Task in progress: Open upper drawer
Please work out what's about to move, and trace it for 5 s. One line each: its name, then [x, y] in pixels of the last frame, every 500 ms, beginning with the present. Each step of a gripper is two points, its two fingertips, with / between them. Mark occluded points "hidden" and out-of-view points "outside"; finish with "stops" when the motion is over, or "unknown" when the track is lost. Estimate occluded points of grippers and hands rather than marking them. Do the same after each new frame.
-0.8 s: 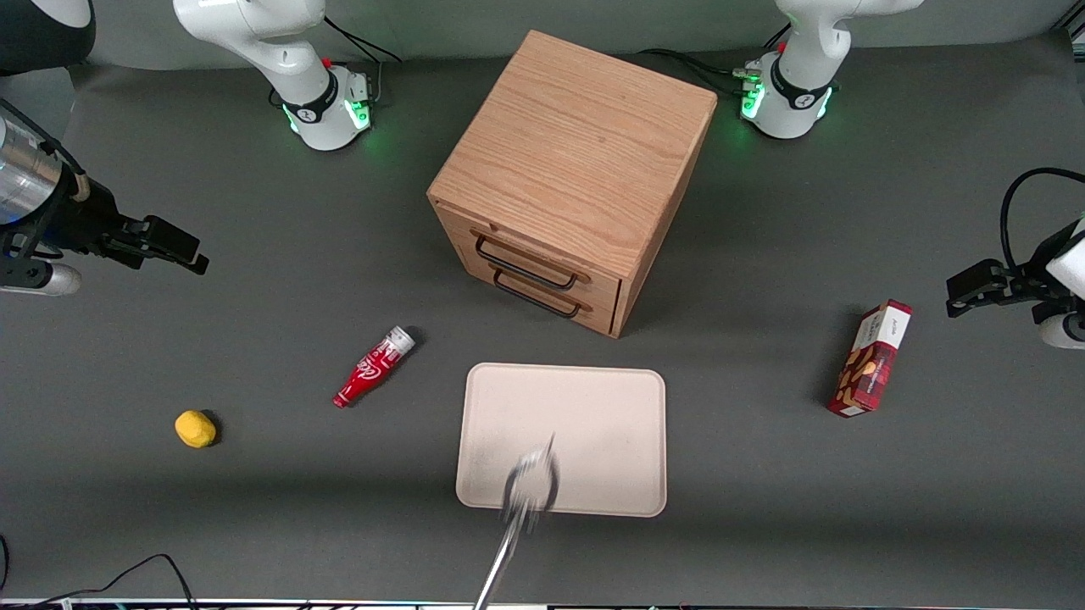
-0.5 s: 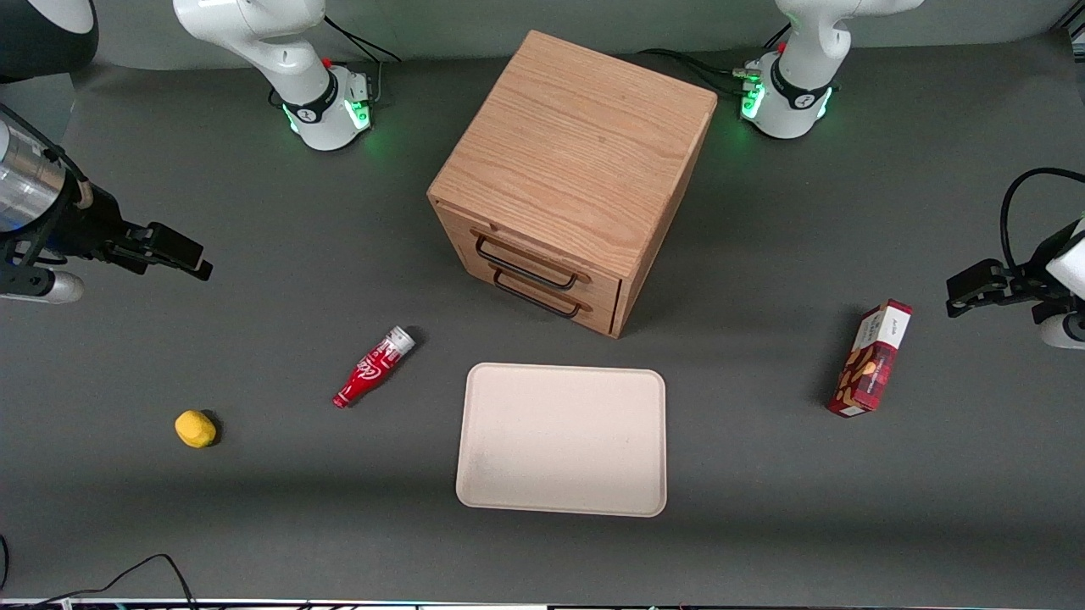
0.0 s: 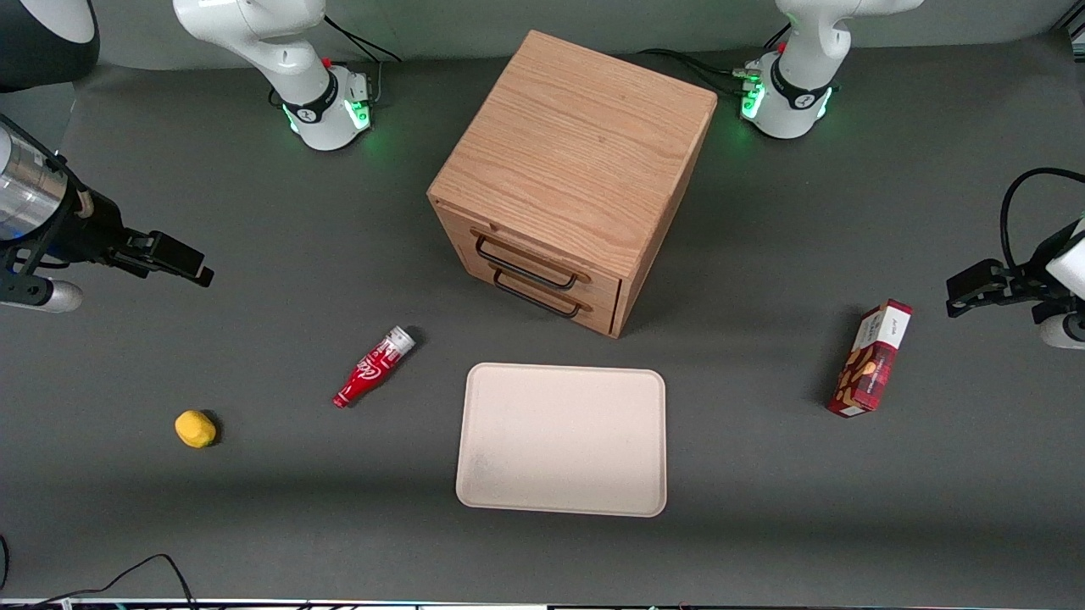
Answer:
wooden upper drawer with black handle: [556, 219] [556, 219] [556, 219] [556, 219] [556, 219] [556, 219] [556, 219] [554, 222] [542, 243] [522, 275] [511, 293]
gripper: [152, 272]/[209, 280] [145, 272]/[203, 280] [190, 267]/[251, 269] [318, 248]/[381, 230] [396, 268]/[444, 225] [451, 295]/[485, 245] [484, 306]/[511, 257] [500, 320]/[524, 271] [482, 349]/[506, 300] [451, 397]/[481, 349] [426, 430]/[460, 380]

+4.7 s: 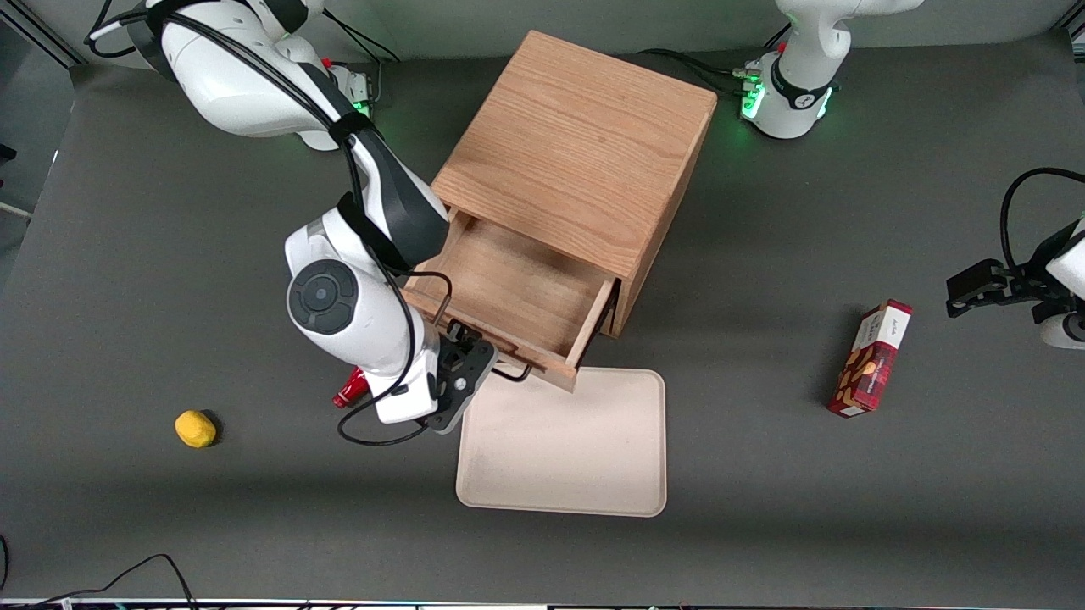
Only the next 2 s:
wooden upper drawer with black handle: [515, 286] [509, 297] [503, 307] stops
gripper: [442, 408]/[474, 360] [422, 436]/[456, 386] [425, 437]/[462, 388] [421, 400]/[468, 358] [282, 339]/[344, 302]

